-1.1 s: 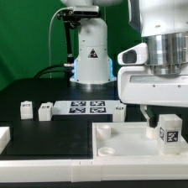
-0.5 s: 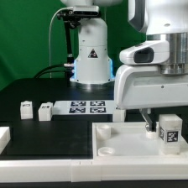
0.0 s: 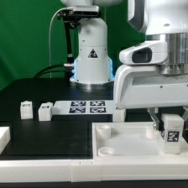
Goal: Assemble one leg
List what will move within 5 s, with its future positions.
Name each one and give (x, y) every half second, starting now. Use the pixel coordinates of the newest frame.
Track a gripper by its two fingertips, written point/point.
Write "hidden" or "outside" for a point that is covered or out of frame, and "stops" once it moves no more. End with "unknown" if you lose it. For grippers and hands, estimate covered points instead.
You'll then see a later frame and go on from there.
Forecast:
white table leg with tags: (172, 134) (169, 134) (167, 134) (168, 134) (168, 134) (168, 134) (167, 134) (166, 134) (167, 134) stops
robot gripper: (161, 131)/(184, 129) (160, 129)/(180, 132) (162, 127)/(178, 135) (157, 128)/(183, 135) (150, 130)/(186, 133) (149, 133)/(186, 129) (151, 133)/(183, 130) (154, 132)/(178, 133) (155, 130)/(179, 136) (154, 130)/(183, 137) (153, 130)/(186, 137)

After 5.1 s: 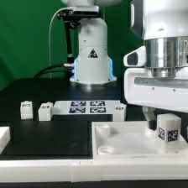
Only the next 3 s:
white table leg with tags: (169, 134) (169, 134) (168, 134) (166, 134) (156, 133) (144, 133) (142, 132)
white square tabletop: (137, 141) (137, 141) (137, 141) (135, 141) (129, 140) (120, 139) (120, 139)
robot gripper: (153, 130)/(186, 137) (148, 131)/(186, 133) (150, 132)/(184, 131) (155, 132)/(178, 130) (145, 129)/(168, 133) (132, 126)/(157, 135) (127, 125)/(159, 137)

